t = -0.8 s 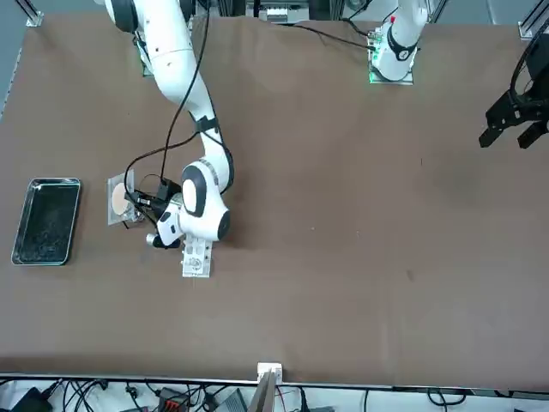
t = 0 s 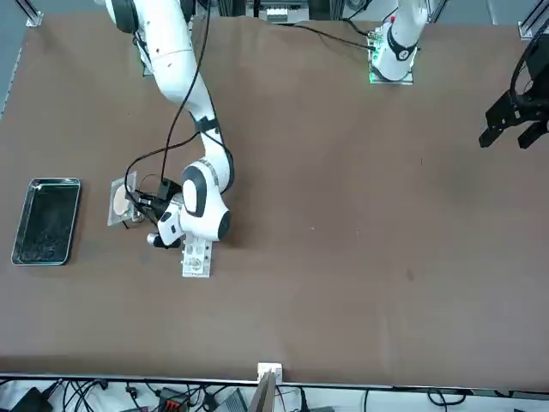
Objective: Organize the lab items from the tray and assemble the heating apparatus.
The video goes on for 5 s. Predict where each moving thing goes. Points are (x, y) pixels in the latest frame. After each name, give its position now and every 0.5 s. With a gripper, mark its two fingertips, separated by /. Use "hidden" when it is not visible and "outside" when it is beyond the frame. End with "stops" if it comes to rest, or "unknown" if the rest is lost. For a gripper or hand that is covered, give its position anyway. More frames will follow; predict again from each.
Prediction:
left gripper: (126, 196)/(128, 198) (126, 195)/(129, 198) (129, 188)/(136, 199) (130, 185)/(139, 198) (122, 185)/(131, 196) (82, 182)/(93, 191) (88, 182)/(57, 177) (27, 159)/(1, 155) (13, 157)/(0, 154) (17, 151)/(0, 149) (30, 142)/(2, 139)

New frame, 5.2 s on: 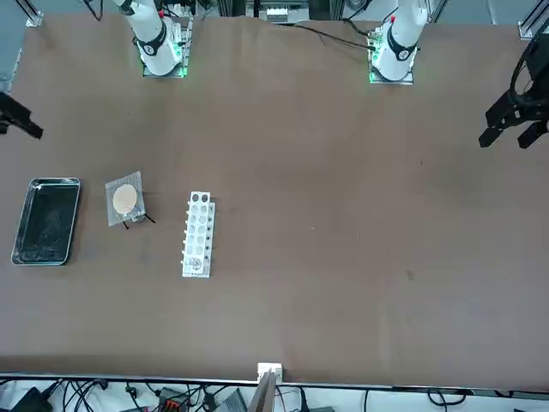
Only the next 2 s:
left gripper: (41, 135)/(4, 132) (55, 127)/(17, 125) (68, 127)/(30, 128) (77, 126)/(40, 129) (81, 125)/(44, 129)

